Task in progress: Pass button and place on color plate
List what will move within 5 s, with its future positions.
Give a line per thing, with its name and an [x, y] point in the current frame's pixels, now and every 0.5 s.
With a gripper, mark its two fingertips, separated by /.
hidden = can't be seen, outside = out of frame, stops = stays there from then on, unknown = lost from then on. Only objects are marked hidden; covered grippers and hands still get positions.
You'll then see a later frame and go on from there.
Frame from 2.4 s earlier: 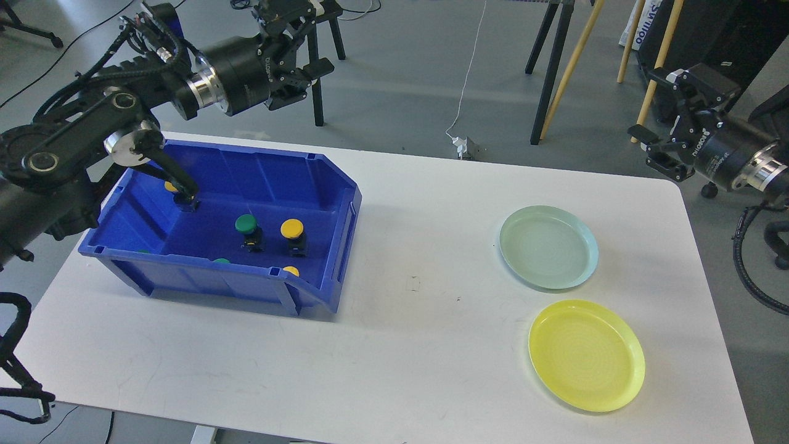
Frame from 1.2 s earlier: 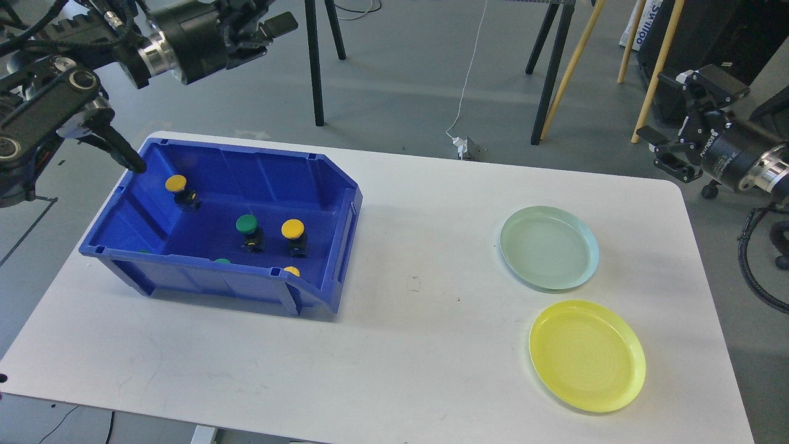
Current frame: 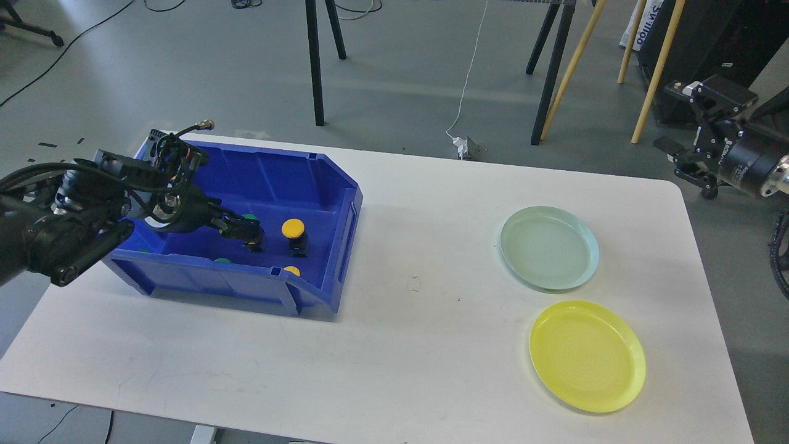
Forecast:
green push button: [249, 232] [249, 232] [252, 232] [257, 231] [225, 162] [373, 66] [490, 1] [517, 1] hidden hidden hidden
robot's left gripper: [249, 227]/[213, 208] [257, 231]/[222, 215] [259, 234]/[236, 224] [256, 230]/[245, 225] [214, 158]/[201, 155] outside outside outside outside outside outside
robot's right gripper: [669, 88]/[657, 139] [658, 91]/[647, 141] [658, 91]/[647, 141] [655, 93]/[644, 143] [647, 76]/[636, 127] [608, 26]/[588, 82] outside/[551, 29] outside/[509, 16] outside outside outside

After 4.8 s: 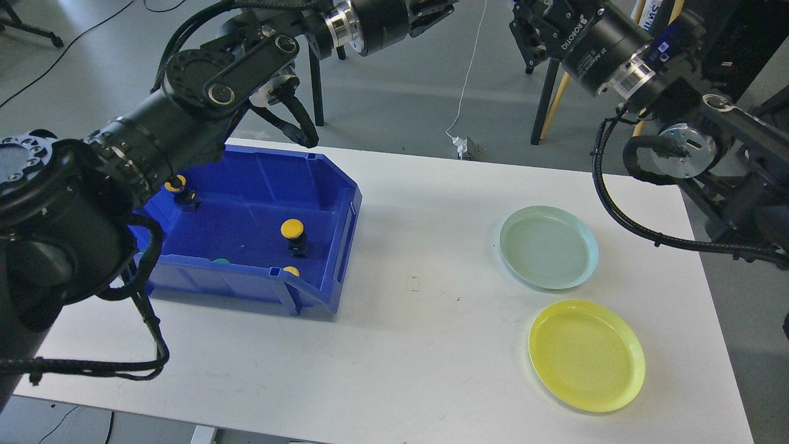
green push button: hidden hidden [566, 121] [557, 239] [544, 226] stops
yellow push button: [295, 237] [295, 237] [295, 237] [295, 237] [295, 237] [295, 237] [295, 237] [295, 236] [283, 226] [246, 201] [321, 105]
robot's left gripper: outside outside outside outside outside [305, 143]/[269, 130] [298, 241]/[264, 220] [299, 243]/[274, 230] [296, 235]/[287, 231] [242, 206]/[233, 202] outside
robot's right gripper: outside outside [575, 157]/[573, 166] [564, 216]/[565, 243] [578, 203]/[578, 239] [702, 111]/[688, 156] [703, 106]/[690, 152] [693, 110]/[682, 155] [693, 114]/[682, 159] [678, 97]/[667, 143] [630, 47]/[612, 96]

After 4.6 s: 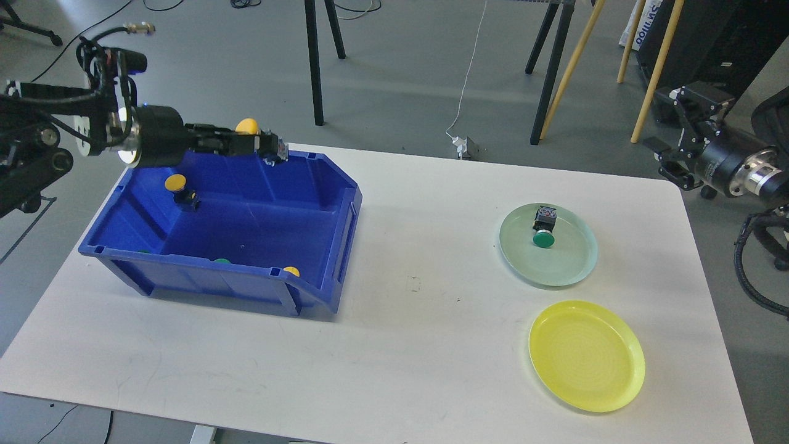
yellow push button: [261, 142] [344, 90] [427, 38] [487, 0] hidden hidden hidden hidden hidden hidden hidden
robot's left gripper: [255, 165]/[245, 163] outside outside/[462, 6] outside outside outside outside outside outside stops
robot's right gripper: [664, 95]/[652, 141] [622, 24]/[601, 76] outside/[564, 34] outside/[508, 17] outside/[501, 1] outside outside outside outside outside outside

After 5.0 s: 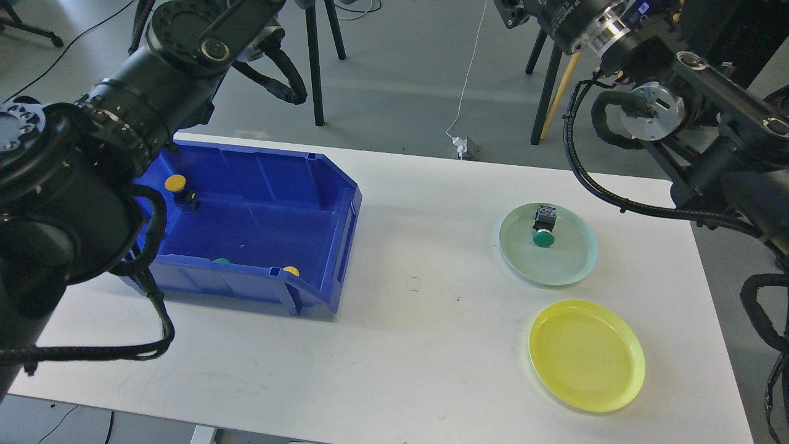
yellow push button: hidden hidden hidden hidden hidden hidden hidden hidden [646, 328] [631, 337] [609, 337]
robot's right gripper: outside outside outside outside outside outside outside [591, 49]/[588, 63] [645, 291]/[646, 304] [635, 323]/[639, 342] [634, 315]/[643, 358]

